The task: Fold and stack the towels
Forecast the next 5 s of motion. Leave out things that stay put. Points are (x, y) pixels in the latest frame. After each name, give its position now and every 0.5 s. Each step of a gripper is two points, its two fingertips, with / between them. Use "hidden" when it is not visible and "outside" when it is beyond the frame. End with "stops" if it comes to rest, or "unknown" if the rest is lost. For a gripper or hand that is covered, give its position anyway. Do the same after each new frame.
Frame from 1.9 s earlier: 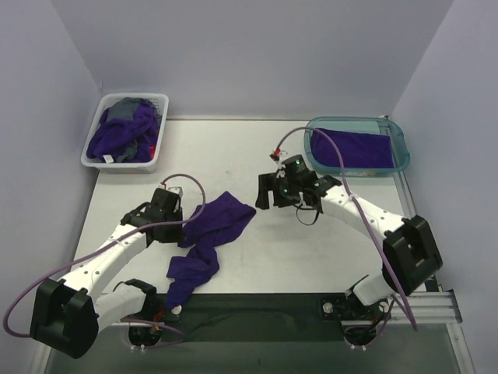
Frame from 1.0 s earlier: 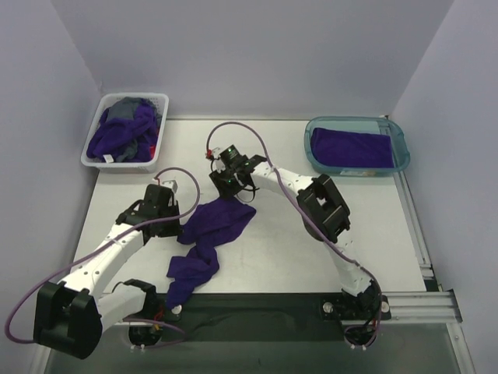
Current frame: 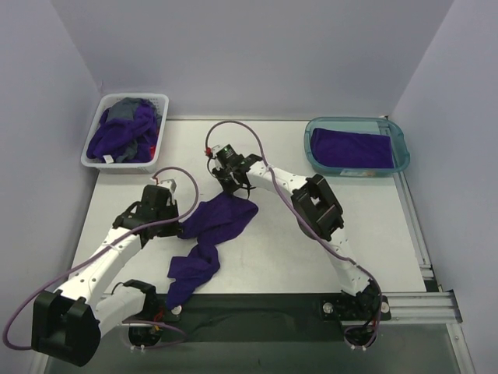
purple towel: (208, 242) (216, 221) (231, 132) (242, 142) (248, 185) (254, 196) (267, 181) (273, 183) (279, 186) (282, 189) (283, 193)
robot's left gripper: (180, 229)/(180, 229) (179, 173)/(179, 173) (165, 72)/(165, 72) (139, 92)/(139, 92) (154, 79)/(154, 79) (197, 118)/(197, 118) (197, 117)/(197, 117) (220, 137)/(220, 137) (236, 178)/(236, 178) (232, 215)/(251, 216) (250, 186)/(268, 187)
robot's right gripper: (225, 190)/(226, 189) (245, 162)/(245, 161) (298, 69)/(298, 69) (339, 90)/(340, 89) (336, 70)/(336, 70) (285, 101)/(286, 101) (281, 107)/(281, 107) (306, 118)/(307, 118) (319, 153)/(319, 153) (322, 193)/(331, 193) (310, 183)/(318, 184)

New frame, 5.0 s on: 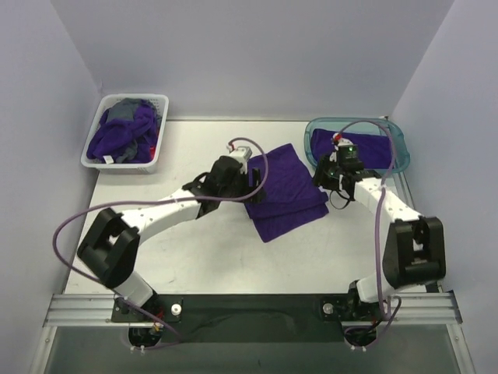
purple towel: (285, 192) (261, 196) (243, 198) (240, 199) stops
robot's left gripper: (246, 191)/(265, 193) (237, 187)/(255, 186) (207, 189)/(228, 188) (197, 211)/(218, 210) (199, 234)/(215, 233) (199, 195)/(218, 194) (201, 203)/(218, 203) (201, 212)/(218, 212) (194, 235)/(212, 233) (188, 220)/(206, 216) (197, 208)/(214, 204)
robot's right gripper: (313, 182)/(321, 182) (288, 201)/(296, 202) (277, 211)/(286, 211) (279, 214)/(286, 213) (274, 229)/(278, 228) (278, 203)/(286, 201) (272, 212)/(278, 210) (270, 216)/(274, 214) (272, 230)/(276, 227) (276, 232)/(282, 229) (274, 229)/(289, 222)

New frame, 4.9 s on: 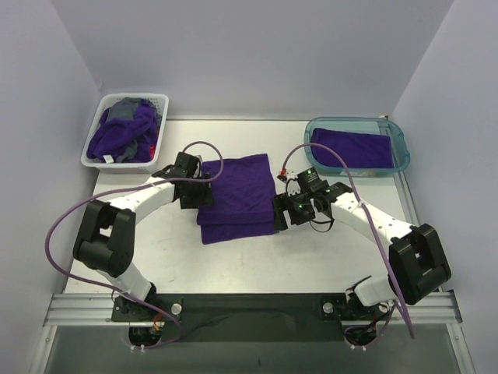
robot's left gripper: (197, 207)/(214, 203) (197, 217)/(214, 214) (199, 226)/(216, 225) (200, 240)/(216, 240) (196, 207)/(211, 209) (194, 214)/(209, 217) (195, 216)/(209, 219) (194, 217)/(209, 219) (191, 224)/(206, 224) (198, 212)/(213, 211) (207, 211)/(222, 211)
robot's right gripper: (274, 229)/(288, 221) (275, 232)/(290, 224) (275, 232)/(290, 225) (275, 229)/(289, 222) (269, 206)/(273, 203) (272, 207)/(277, 204) (274, 208)/(274, 208) (276, 211)/(276, 211) (278, 237)/(279, 236) (280, 242)/(282, 240) (280, 242)/(283, 240)

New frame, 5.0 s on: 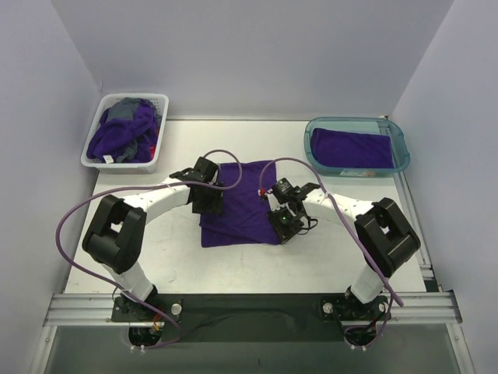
purple towel: (240, 204) (240, 205) (241, 205) (242, 206) (243, 210) (244, 214) stops
robot's left gripper: (207, 213)/(222, 213) (206, 229)/(220, 230) (202, 239)/(217, 238) (210, 231)/(222, 229) (210, 249)/(219, 247) (212, 210)/(224, 206) (221, 178)/(228, 173) (212, 182)/(218, 176) (211, 179)/(219, 172) (215, 182)/(227, 176) (212, 246)/(228, 245)
robot's right gripper: (280, 242)/(283, 240) (280, 242)/(283, 240) (278, 240)/(286, 234) (271, 231)/(279, 227) (277, 244)/(280, 244) (256, 195)/(271, 194) (238, 163)/(251, 168) (253, 159)/(265, 167) (260, 157)/(273, 164) (257, 180)/(271, 180) (271, 243)/(283, 237)

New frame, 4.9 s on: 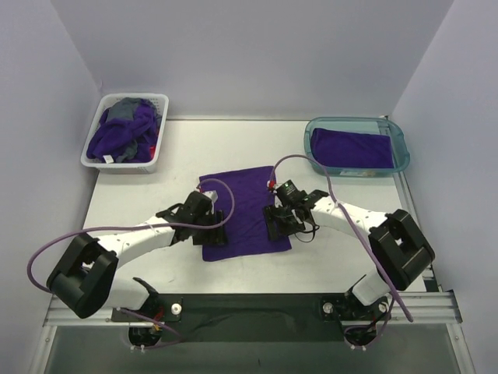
purple towel: (244, 214) (247, 229) (249, 237) stops
robot's left gripper: (212, 243)/(228, 241) (208, 259)/(224, 258) (194, 224)/(214, 224) (196, 191)/(211, 192) (198, 191)/(212, 194) (198, 191)/(211, 194) (197, 191)/(211, 194) (196, 191)/(210, 194) (202, 181)/(217, 186) (198, 192)/(211, 197) (200, 193)/(211, 197)
robot's right gripper: (270, 239)/(283, 234) (280, 265)/(287, 261) (280, 225)/(293, 218) (286, 186)/(296, 181) (277, 187)/(284, 182) (274, 189)/(279, 185) (277, 190)/(282, 186) stops

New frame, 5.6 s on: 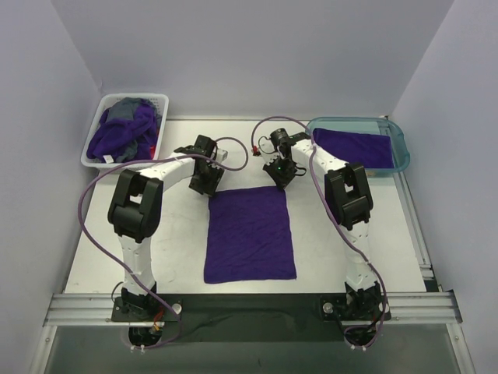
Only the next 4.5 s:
purple towel: (250, 235) (249, 235) (247, 235) (247, 234) (246, 234) (245, 233) (246, 228) (246, 216) (245, 208) (244, 212)
robot's left gripper: (202, 193)/(213, 197) (199, 191)/(210, 195) (201, 190)/(212, 194) (204, 185)/(214, 189) (205, 187)/(212, 191) (209, 189)/(209, 189) (208, 185)/(208, 185) (208, 173)/(208, 173) (207, 155)/(207, 155) (206, 187)/(206, 187)
robot's right gripper: (279, 188)/(279, 188) (279, 189)/(279, 188) (279, 189)/(279, 188) (279, 189)/(279, 188) (279, 189)/(279, 188) (279, 188)/(279, 188) (281, 184)/(281, 184) (282, 172)/(282, 172) (286, 161)/(286, 161) (283, 187)/(283, 187)

